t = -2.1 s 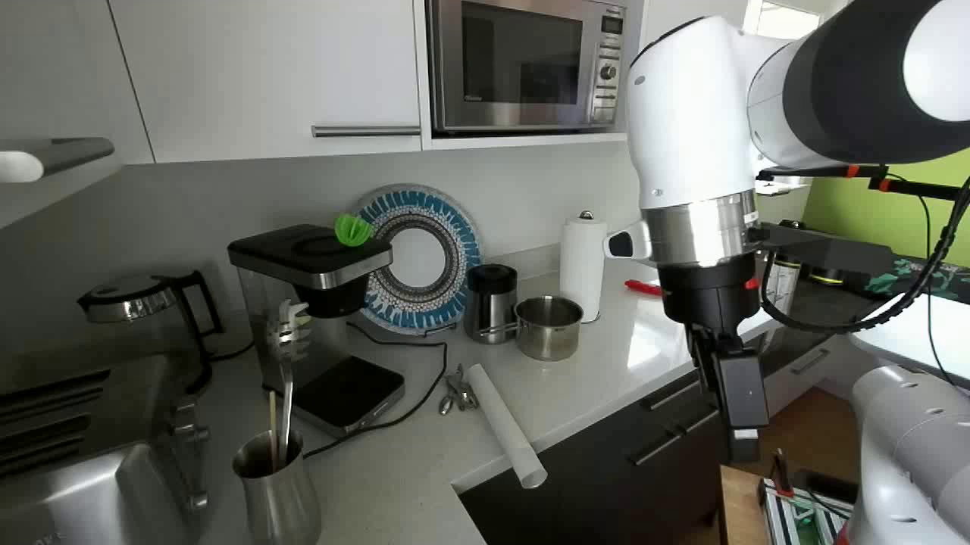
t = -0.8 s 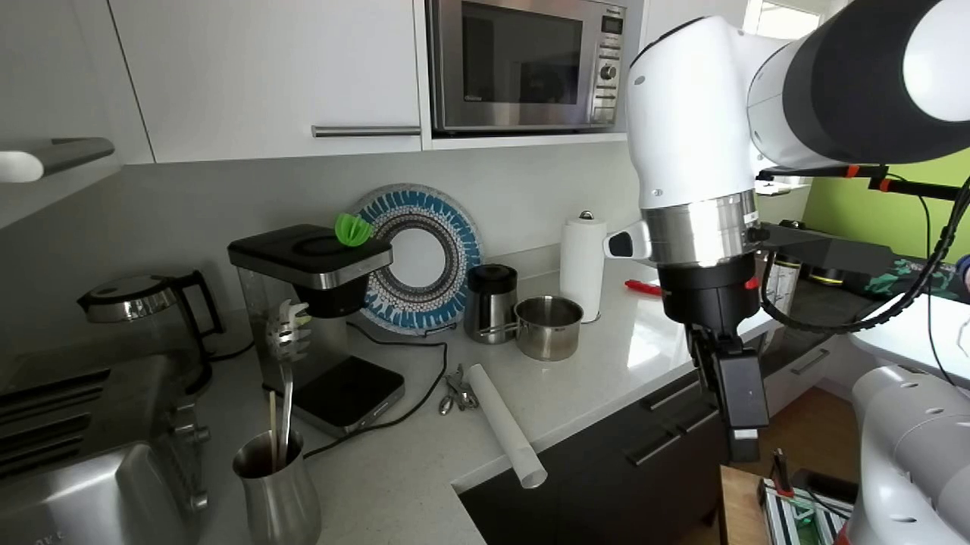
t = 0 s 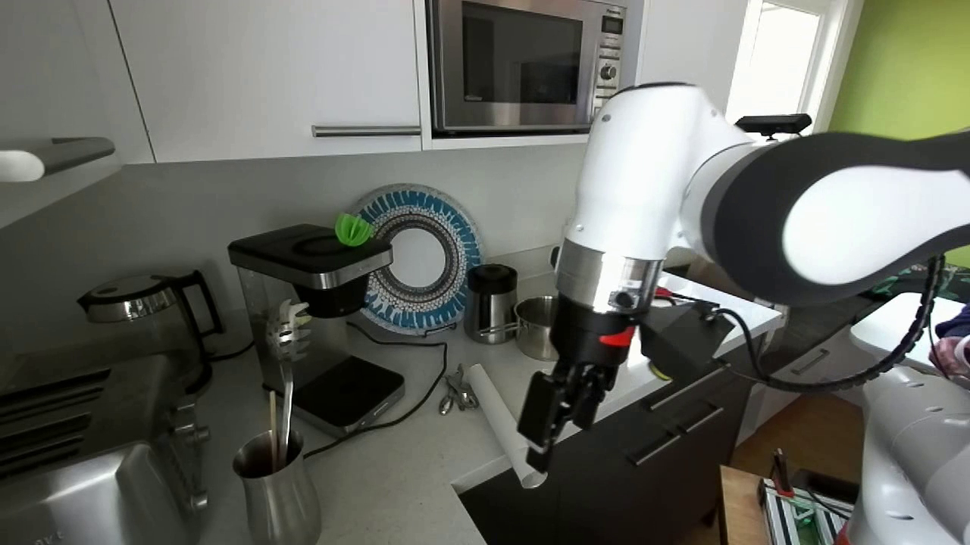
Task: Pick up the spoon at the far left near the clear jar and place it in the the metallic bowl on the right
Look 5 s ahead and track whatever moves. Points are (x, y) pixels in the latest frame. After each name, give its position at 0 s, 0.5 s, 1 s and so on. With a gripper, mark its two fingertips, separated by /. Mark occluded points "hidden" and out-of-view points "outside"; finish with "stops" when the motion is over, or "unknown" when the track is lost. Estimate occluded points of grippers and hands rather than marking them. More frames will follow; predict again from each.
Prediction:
gripper: (578, 425)/(538, 462) (546, 429)/(499, 461) (545, 428)/(496, 460) (459, 478)/(394, 505) (393, 541)/outside outside outside outside outside outside outside

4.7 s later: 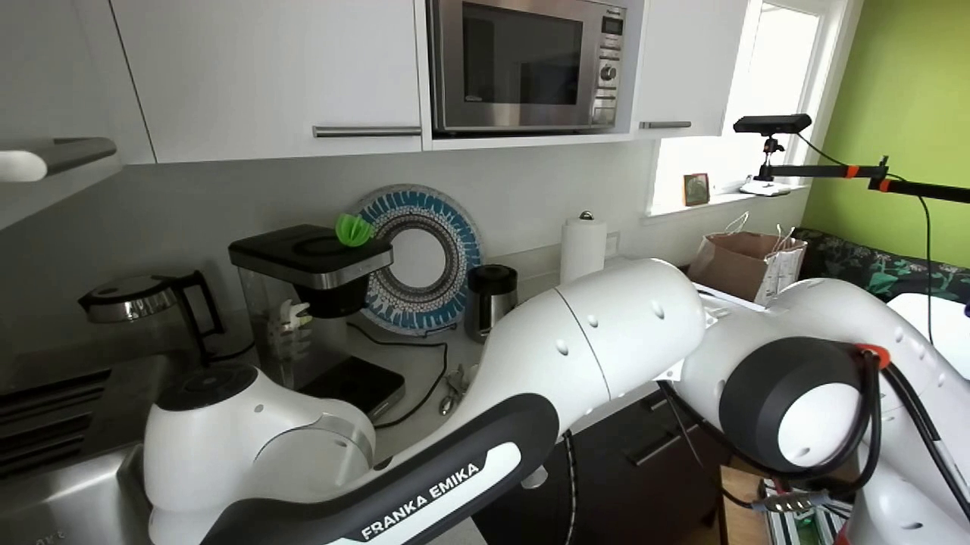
metal spoon: hidden hidden hidden hidden hidden hidden (380, 524) (416, 428) (489, 360) (521, 334) (535, 285)
gripper: outside outside outside outside outside outside (386, 519)/(380, 520) (413, 429)/(407, 429) (508, 345)/(504, 345) (526, 336)/(522, 335) (541, 284)/(537, 283)

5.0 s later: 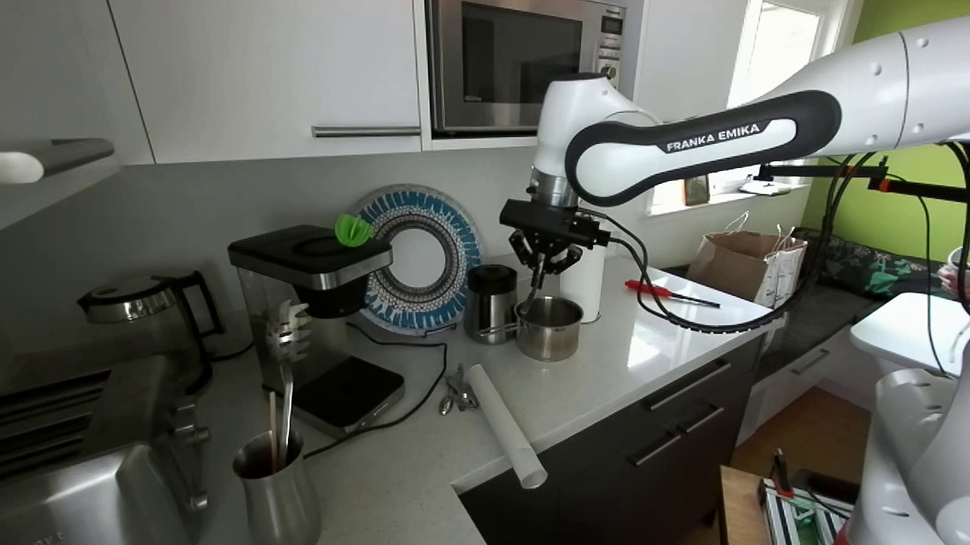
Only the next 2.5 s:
metal spoon: (535, 285) (544, 280) (564, 286) (554, 296) (549, 303) (547, 306)
gripper: (541, 284)/(537, 283) (548, 283)/(545, 281) (569, 288)/(566, 287) (558, 297)/(555, 296) (556, 306)/(553, 305) (560, 307)/(539, 306)

